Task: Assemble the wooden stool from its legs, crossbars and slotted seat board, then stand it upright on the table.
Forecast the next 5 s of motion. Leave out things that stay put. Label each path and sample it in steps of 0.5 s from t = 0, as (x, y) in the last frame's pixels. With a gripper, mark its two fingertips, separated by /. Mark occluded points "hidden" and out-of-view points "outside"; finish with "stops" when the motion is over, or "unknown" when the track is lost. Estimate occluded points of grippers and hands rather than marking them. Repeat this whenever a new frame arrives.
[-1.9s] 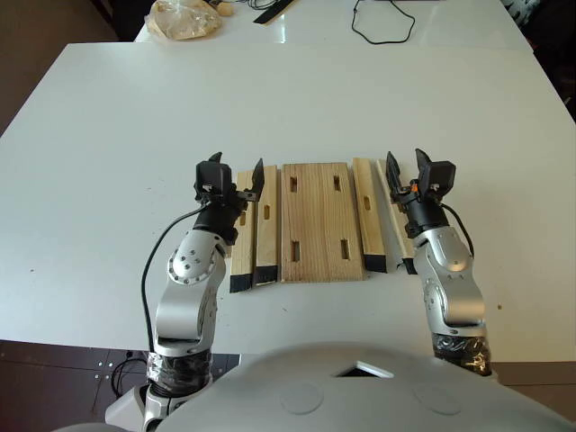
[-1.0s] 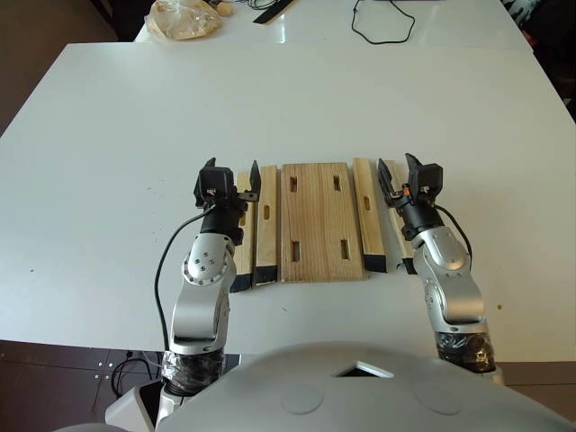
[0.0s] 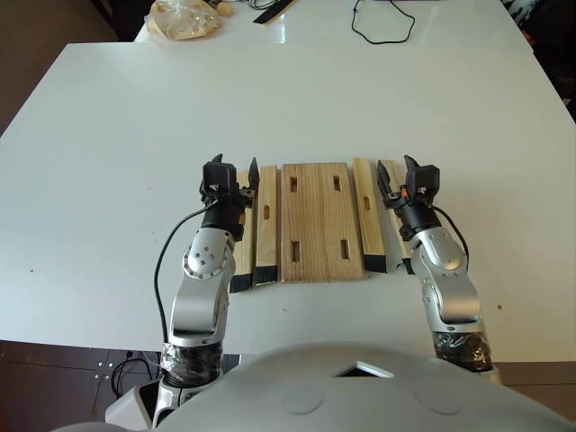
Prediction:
short wooden crossbar: hidden hidden (223, 225) (216, 222) (210, 220) (216, 212) (274, 182) (332, 152) (350, 172) (351, 189) (348, 180)
left gripper: (221, 154)/(255, 157) (210, 193)/(243, 198) (198, 231)/(231, 239) (196, 230)/(224, 235) (195, 229)/(216, 231) (203, 222)/(219, 225) (248, 196)/(264, 210) (294, 170)/(309, 194) (311, 188)/(323, 214) (315, 199)/(325, 226) (309, 178)/(322, 206)
right gripper: (378, 160)/(404, 156) (391, 166)/(418, 164) (404, 173)/(432, 173) (404, 168)/(432, 168) (403, 163)/(431, 163) (402, 158)/(429, 154) (395, 153)/(416, 127) (388, 147)/(404, 101) (365, 172)/(357, 128) (359, 176)/(351, 145) (353, 166)/(351, 143)

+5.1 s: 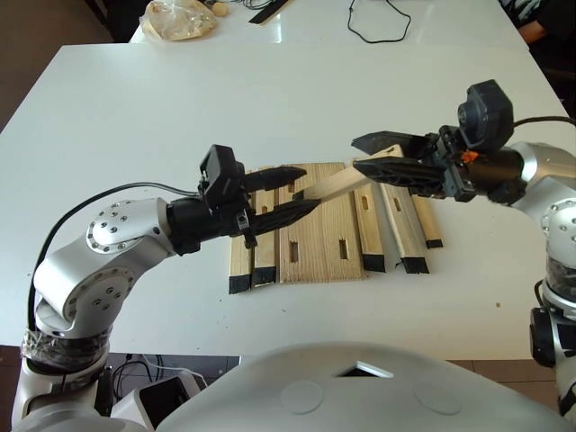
short wooden crossbar: (347, 177) (426, 167) (428, 182) (420, 200) (410, 199) (409, 198) (409, 194) (409, 192) (410, 192) (409, 192) (405, 193)
wooden leg with black tip: (399, 217) (399, 217) (399, 217) (402, 224) (396, 229) (395, 226) (394, 222) stops
left gripper: (307, 172)/(321, 201) (285, 188)/(303, 215) (286, 189)/(305, 214) (290, 188)/(309, 215) (297, 187)/(316, 214) (298, 190)/(317, 217) stops
right gripper: (352, 164)/(351, 142) (415, 169)/(416, 152) (418, 187)/(415, 169) (411, 205)/(406, 187) (399, 200)/(394, 185) (394, 204)/(389, 185) (398, 180)/(395, 156) (400, 139)/(402, 110) (394, 113)/(401, 85) (381, 136)/(392, 116) (385, 131)/(397, 111)

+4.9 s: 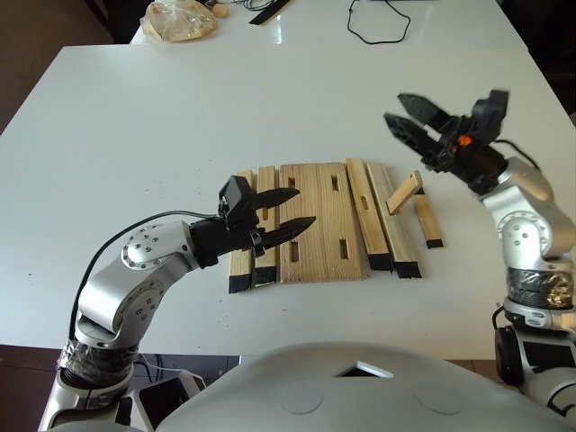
short wooden crossbar: (404, 193) (408, 193) (410, 193) (410, 193) (408, 193) (407, 193) (406, 193) (408, 192) (417, 181) (425, 133) (424, 84)
wooden leg with black tip: (394, 220) (394, 220) (394, 220) (394, 220) (394, 220) (394, 220) (394, 220) (395, 220) (397, 208) (378, 159) (325, 117)
left gripper: (300, 191)/(316, 218) (297, 195)/(315, 219) (294, 197)/(314, 221) (291, 200)/(311, 223) (287, 204)/(308, 225) (284, 207)/(306, 228) (285, 208)/(307, 228) (285, 204)/(307, 226) (285, 202)/(308, 223) (284, 192)/(307, 214) (288, 163)/(310, 191)
right gripper: (384, 114)/(398, 95) (389, 196)/(395, 175) (400, 247)/(399, 223) (410, 250)/(410, 227) (406, 251)/(412, 231) (402, 252)/(414, 235) (397, 254)/(415, 235) (392, 254)/(417, 236) (394, 237)/(418, 224) (387, 202)/(408, 193) (368, 195)/(381, 168)

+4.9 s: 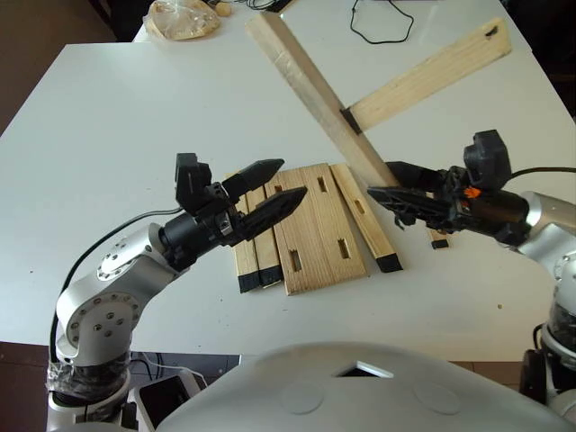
short wooden crossbar: (425, 77) (422, 114) (418, 152) (413, 161) (336, 139) (307, 192) (301, 221) (310, 223) (318, 224) (324, 225) (330, 210)
wooden leg with black tip: (326, 109) (322, 149) (318, 190) (315, 199) (252, 175) (232, 209) (234, 233) (243, 229) (252, 224) (261, 219) (271, 206)
slotted wooden seat board: (312, 229) (312, 229) (312, 229) (312, 229) (312, 229) (312, 229) (312, 229) (314, 221) (317, 219) (321, 219) (325, 208)
left gripper: (284, 161)/(307, 188) (304, 171)/(322, 201) (324, 181)/(338, 214) (325, 184)/(338, 218) (266, 161)/(279, 190) (248, 195)/(255, 226) (247, 218)/(253, 248) (255, 213)/(262, 245) (265, 210)/(271, 241) (274, 207)/(278, 238) (282, 195)/(286, 224)
right gripper: (367, 190)/(382, 164) (373, 218)/(380, 187) (378, 246)/(379, 210) (376, 253)/(375, 214) (400, 156)/(400, 132) (398, 141)/(404, 122) (395, 142)/(403, 123) (391, 146)/(401, 126) (388, 147)/(398, 128) (384, 148)/(395, 130) (383, 147)/(394, 129)

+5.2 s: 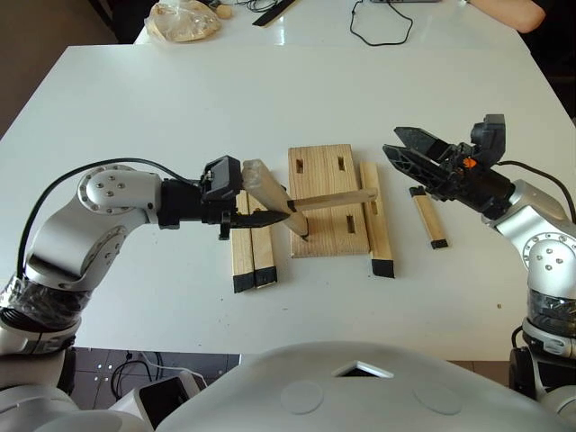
short wooden crossbar: (332, 200) (329, 204) (315, 195) stops
wooden leg with black tip: (275, 198) (271, 204) (258, 196) stops
wooden leg with black tip: (240, 232) (240, 232) (240, 232) (240, 232) (240, 232) (232, 222) (205, 202) (205, 202) (204, 201) (175, 117) (139, 13)
slotted wooden seat board: (326, 201) (323, 201) (307, 194) stops
left gripper: (285, 187)/(290, 215) (282, 192)/(286, 220) (262, 195)/(269, 236) (244, 212)/(249, 255) (239, 229)/(253, 269) (220, 221)/(234, 261) (160, 200)/(176, 235) (179, 191)/(202, 217) (184, 200)/(202, 216) (157, 134)/(179, 150) (121, 50)/(150, 67)
right gripper: (383, 147)/(394, 129) (384, 145)/(395, 128) (387, 145)/(398, 129) (388, 148)/(400, 131) (398, 151)/(412, 136) (397, 151)/(411, 136) (395, 156)/(410, 140) (389, 160)/(404, 144) (388, 155)/(403, 139) (395, 136)/(411, 121) (405, 114)/(421, 100)

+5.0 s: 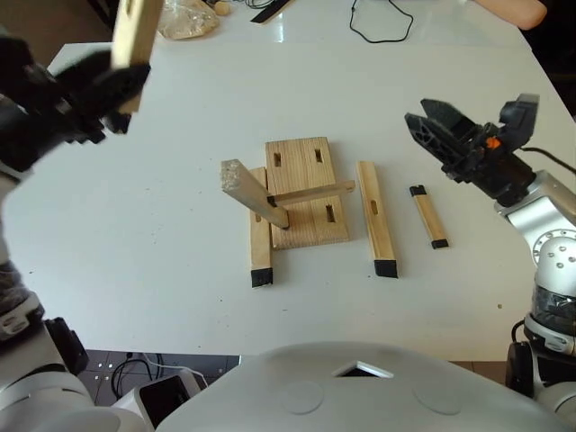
wooden leg with black tip: (256, 194) (256, 194) (256, 194) (256, 194) (255, 193) (252, 190) (248, 189) (248, 189) (248, 189) (256, 198) (259, 206)
wooden leg with black tip: (139, 13) (347, 70) (396, 139) (394, 159) (405, 161) (422, 156) (430, 171) (392, 173) (387, 183) (390, 186) (380, 181)
left gripper: (121, 50)/(150, 67) (272, 120)/(299, 171) (297, 180)/(315, 221) (299, 190)/(314, 233) (305, 189)/(316, 237) (305, 191)/(314, 252) (292, 220)/(304, 293) (240, 242)/(250, 292) (247, 234)/(257, 283) (250, 226)/(261, 274) (256, 208)/(272, 257)
right gripper: (405, 114)/(421, 100) (402, 149)/(396, 92) (396, 175)/(373, 101) (377, 188)/(364, 136) (391, 185)/(379, 139) (413, 176)/(402, 133) (414, 185)/(414, 156) (377, 187)/(380, 158) (373, 197)/(373, 166) (377, 203)/(373, 174) (369, 197)/(361, 169)

